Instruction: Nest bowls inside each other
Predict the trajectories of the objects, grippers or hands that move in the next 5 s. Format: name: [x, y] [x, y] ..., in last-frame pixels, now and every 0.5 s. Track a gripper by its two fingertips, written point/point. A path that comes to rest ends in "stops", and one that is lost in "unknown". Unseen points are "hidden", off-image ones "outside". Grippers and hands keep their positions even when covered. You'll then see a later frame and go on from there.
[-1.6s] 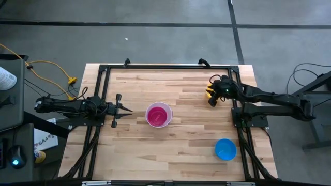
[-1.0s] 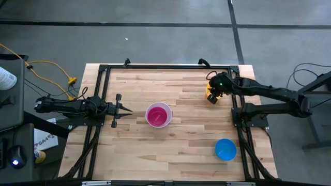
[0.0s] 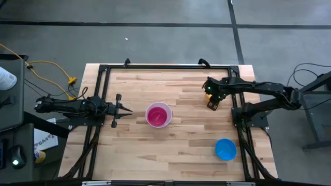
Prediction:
yellow bowl: [215, 91] [215, 91] [215, 91] [215, 91] [215, 91] [215, 91] [215, 91] [216, 91] [216, 91] [212, 89] [195, 92]
robot's right gripper: [211, 100]/[213, 98] [215, 99]/[216, 97] [212, 99]/[214, 97] [211, 99]/[213, 97] [212, 100]/[214, 97] [214, 100]/[215, 98] [213, 101]/[215, 98] [213, 99]/[213, 99] [213, 99]/[213, 99] [206, 96]/[206, 96] [197, 101]/[197, 101]

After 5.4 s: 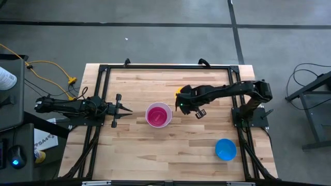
yellow bowl: [185, 96] [177, 101] [167, 105] [163, 116] [159, 113] [158, 114] stops
robot's right gripper: [190, 103]/[190, 103] [185, 108]/[185, 108] [174, 111]/[174, 111] [173, 119]/[173, 119] [169, 116]/[169, 116] [167, 117]/[167, 117] [166, 118]/[166, 118] [166, 119]/[166, 119] [165, 118]/[165, 118] stops

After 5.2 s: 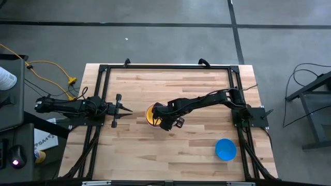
robot's right gripper: [165, 119]/[162, 118] [164, 118]/[161, 116] [172, 114]/[170, 111] [180, 118]/[180, 115] [193, 122]/[192, 119] [204, 127]/[203, 124] [218, 134]/[217, 131] [225, 140]/[224, 137] [225, 144]/[223, 141] [223, 141]/[221, 138] [220, 141]/[219, 138]

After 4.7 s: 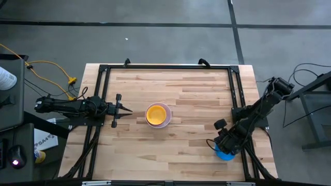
blue bowl: [226, 149] [226, 149] [226, 149] [226, 149] [226, 149] [225, 150] [225, 150] [224, 149] [218, 146] [209, 140] [205, 137]
robot's right gripper: [222, 141]/[220, 138] [220, 141]/[219, 138] [220, 142]/[218, 139] [220, 143]/[218, 140] [219, 143]/[218, 140] [219, 142]/[218, 140] [219, 141]/[219, 141] [218, 140]/[218, 140] [212, 137]/[212, 137] [203, 129]/[203, 129] [200, 127]/[200, 127]

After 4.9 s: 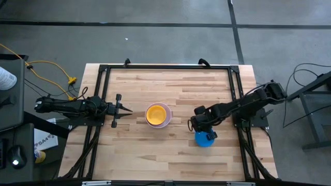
blue bowl: [205, 137] [205, 137] [197, 136] [185, 130] [172, 123] [165, 120] [163, 114] [160, 114] [156, 114] stops
robot's right gripper: [200, 127]/[200, 127] [201, 127]/[201, 127] [195, 126]/[195, 126] [181, 121]/[181, 121] [173, 111]/[173, 111] [166, 109]/[166, 109] [165, 104]/[165, 104] [162, 105]/[162, 105] stops

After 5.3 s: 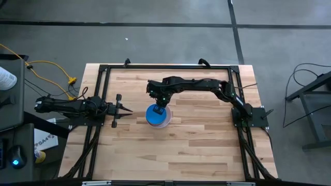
robot's right gripper: [160, 105]/[160, 105] [160, 107]/[160, 107] [160, 107]/[160, 107] [159, 108]/[160, 107] [158, 108]/[159, 106] [158, 107]/[159, 105] [158, 103]/[159, 100] [160, 103]/[161, 100] [159, 104]/[160, 100] [166, 106]/[167, 102] [182, 109]/[183, 106]

